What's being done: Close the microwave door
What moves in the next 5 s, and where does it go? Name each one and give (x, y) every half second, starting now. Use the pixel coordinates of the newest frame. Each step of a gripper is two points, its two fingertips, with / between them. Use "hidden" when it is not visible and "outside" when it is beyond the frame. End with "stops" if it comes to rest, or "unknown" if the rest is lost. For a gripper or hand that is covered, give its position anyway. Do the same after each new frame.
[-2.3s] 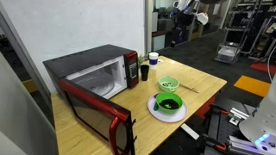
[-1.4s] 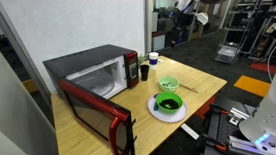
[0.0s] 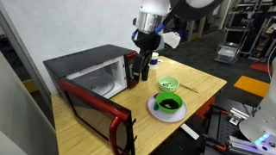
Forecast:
red microwave door: (98, 118) (98, 118) (98, 118) (98, 118) (100, 116) (105, 107) (106, 100) (107, 94) (106, 92) (106, 91) (105, 90)
gripper: (143, 71)/(136, 79) (124, 77)/(113, 87) (108, 88)/(94, 101) (100, 94)/(83, 108) (104, 90)/(87, 101) (111, 83)/(96, 95) (123, 74)/(111, 88) (129, 63)/(119, 78) (129, 66)/(118, 81) (122, 64)/(114, 78) (126, 63)/(122, 75)

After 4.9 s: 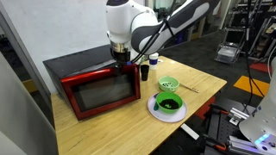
red microwave door: (105, 90) (105, 90) (105, 90) (105, 90) (105, 90) (103, 89) (101, 87) stops
gripper: (125, 63)/(119, 75) (126, 61)/(122, 74) (125, 62)/(123, 78) (129, 61)/(129, 77) (128, 61)/(130, 76) (125, 53)/(126, 68) (122, 51)/(123, 65) (120, 47)/(123, 61) (118, 46)/(123, 60) (125, 31)/(128, 44) (128, 31)/(130, 45)

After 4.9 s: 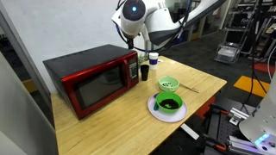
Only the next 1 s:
gripper: (127, 30)/(129, 45) (141, 39)/(140, 54) (158, 59)/(154, 70)

